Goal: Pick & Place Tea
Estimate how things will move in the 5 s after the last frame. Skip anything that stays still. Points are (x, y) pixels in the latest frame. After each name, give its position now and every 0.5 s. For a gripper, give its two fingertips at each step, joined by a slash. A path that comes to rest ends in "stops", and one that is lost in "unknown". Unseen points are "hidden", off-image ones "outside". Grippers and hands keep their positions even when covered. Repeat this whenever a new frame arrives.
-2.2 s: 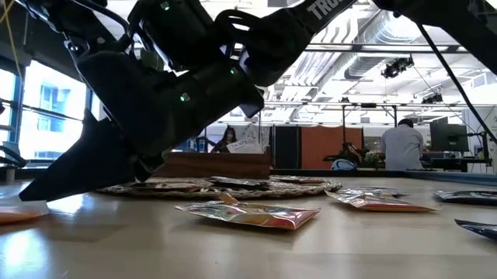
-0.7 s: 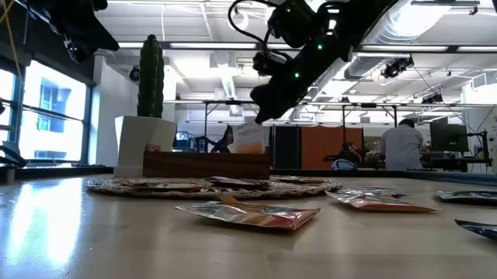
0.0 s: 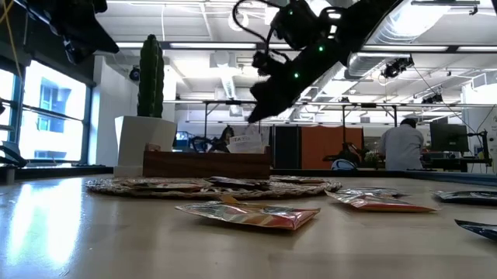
white and orange tea packet: hidden hidden hidden hidden hidden hidden hidden hidden (116, 126) (151, 123) (207, 119)
robot's left gripper: (119, 51)/(119, 51) (101, 42)/(100, 41) (124, 33)/(123, 32) (88, 60)/(88, 60) outside outside outside outside (8, 120)/(8, 120) (163, 112)/(163, 112) (189, 106)/(189, 106)
robot's right gripper: (247, 120)/(250, 118) (236, 112)/(236, 112) (231, 104)/(231, 104) (230, 105)/(230, 105) (230, 105)/(231, 105) (229, 104)/(229, 104) (229, 104)/(229, 104) (204, 82)/(205, 86) (198, 74)/(201, 85) (202, 85)/(205, 93) (209, 99)/(212, 107)

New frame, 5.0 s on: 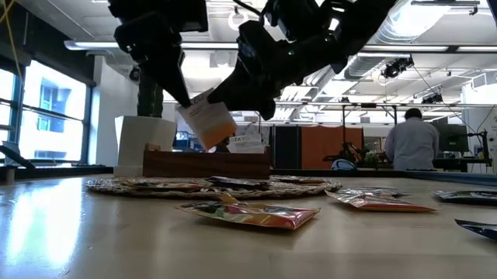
white and orange tea packet: (207, 119) (215, 116) (220, 124) (234, 134) (245, 144) (246, 149) stops
robot's left gripper: (189, 106)/(189, 106) (193, 104)/(193, 104) (194, 105)/(194, 106) (197, 99)/(199, 102) (196, 102)/(197, 105) (195, 103)/(196, 105) (192, 105)/(193, 107) (192, 105)/(193, 107) (192, 105)/(193, 107) (166, 99)/(166, 101) (152, 61)/(152, 55)
robot's right gripper: (209, 99)/(212, 107) (209, 98)/(210, 100) (213, 105)/(213, 105) (240, 128)/(240, 128) (240, 131)/(240, 131) (240, 134)/(244, 134) (243, 116)/(245, 116) (254, 143)/(254, 143) (255, 148)/(255, 148) (249, 75)/(249, 75) (284, 119)/(284, 119)

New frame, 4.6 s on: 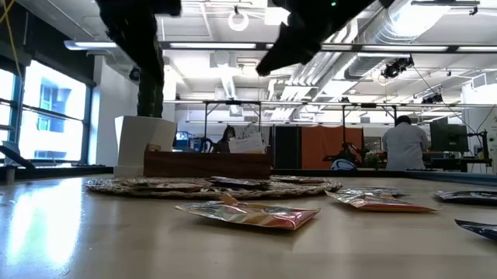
multicolored tea packet: (165, 187) (165, 187) (164, 187) (163, 187) (162, 187) (162, 187) (162, 187) (158, 186) (153, 186) (153, 186) (148, 186)
round woven placemat: (214, 187) (214, 187) (213, 187) (212, 187) (211, 187) (211, 187) (211, 187) (209, 187) (207, 187) stops
dark foil tea packet: (238, 183) (238, 183) (237, 183) (236, 183) (235, 183) (235, 183) (235, 183) (232, 183) (228, 183) (228, 183) (224, 183)
robot's left gripper: (163, 85)/(163, 85) (150, 65)/(150, 60) (142, 84)/(142, 81) (141, 87)/(141, 83) (141, 87)/(141, 83) (141, 87)/(141, 83) (141, 87)/(142, 82) (141, 87)/(142, 82) (142, 86)/(143, 80) (149, 80)/(150, 74) (148, 81)/(150, 74)
robot's right gripper: (257, 74)/(258, 74) (287, 131)/(287, 130) (285, 167)/(287, 168) (292, 186)/(293, 185) (293, 173)/(293, 173) (286, 161)/(286, 160) (297, 183)/(296, 180) (301, 197)/(301, 196) (298, 175)/(298, 175) (295, 173)/(290, 169) (299, 193)/(294, 190)

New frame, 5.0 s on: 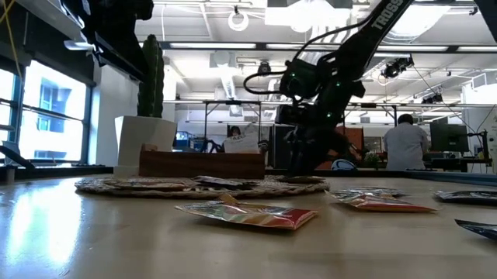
white and orange tea packet: (241, 150) (246, 150) (250, 150) stops
orange patterned tea packet: (299, 179) (268, 148) (236, 118) (219, 110) (222, 136) (222, 153) stops
multicolored tea packet: (148, 186) (152, 186) (157, 187) stops
round woven placemat: (203, 187) (208, 187) (214, 187) stops
wooden tea box: (202, 164) (206, 165) (210, 165) stops
dark foil tea packet: (224, 183) (228, 183) (232, 183) stops
robot's left gripper: (148, 81)/(150, 74) (148, 81)/(150, 74) (149, 80)/(151, 74) (149, 80)/(151, 74) (149, 80)/(151, 74) (149, 80)/(151, 74) (150, 82)/(151, 76) (139, 121)/(144, 115) (137, 149)/(141, 148) (142, 157)/(145, 156) (143, 157)/(146, 155)
robot's right gripper: (299, 193)/(294, 190) (302, 181)/(301, 181) (246, 95)/(246, 95) (225, 112)/(225, 112) (226, 124)/(227, 124) (224, 121)/(228, 121) (213, 90)/(213, 93) (233, 118)/(232, 120) (238, 124)/(235, 126) (323, 183)/(313, 184) (347, 206)/(339, 204)

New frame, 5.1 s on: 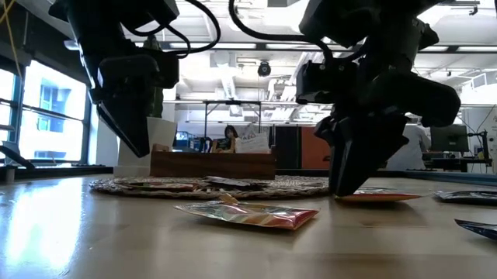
orange foil tea packet: (374, 196) (321, 168) (268, 139) (226, 119) (223, 137) (220, 154) stops
robot's left gripper: (142, 157)/(146, 155) (142, 157)/(146, 155) (144, 156)/(147, 155) (151, 154)/(154, 152) (151, 154)/(154, 152) (146, 155)/(148, 155) (171, 145)/(175, 143) (213, 116)/(219, 107) (218, 111)/(224, 101) stops
robot's right gripper: (352, 218)/(343, 215) (352, 211)/(351, 211) (255, 109)/(255, 109) (225, 91)/(225, 91) (217, 117)/(217, 117) (214, 121)/(215, 118) (230, 88)/(232, 87) (232, 57)/(234, 57) (233, 45)/(235, 47) (233, 44)/(235, 47) (232, 63)/(235, 64)

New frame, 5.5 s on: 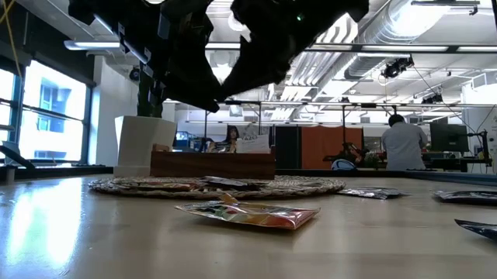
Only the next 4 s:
multicolored tea packet: (158, 187) (158, 187) (158, 187) (158, 187) (158, 187) (155, 185) (167, 165) (184, 141) (201, 116)
round woven placemat: (217, 187) (217, 187) (217, 187) (217, 187) (217, 187) (221, 187) (224, 187) (226, 187) (229, 187)
dark foil tea packet: (232, 184) (232, 184) (232, 184) (232, 184) (232, 184) (241, 184) (244, 184) (247, 184) (250, 184)
robot's left gripper: (218, 111)/(224, 101) (231, 97)/(236, 87) (170, 153)/(174, 146) (113, 173)/(117, 168) (127, 178)/(133, 172) (126, 194)/(134, 188) (129, 194)/(134, 189) (127, 183)/(128, 183) (181, 106)/(181, 106)
robot's right gripper: (219, 92)/(222, 94) (209, 78)/(212, 80) (223, 91)/(223, 94) (200, 143)/(200, 142) (197, 181)/(197, 178) (192, 194)/(192, 190) (188, 199)/(189, 195) (195, 181)/(194, 178) (300, 116)/(298, 118)

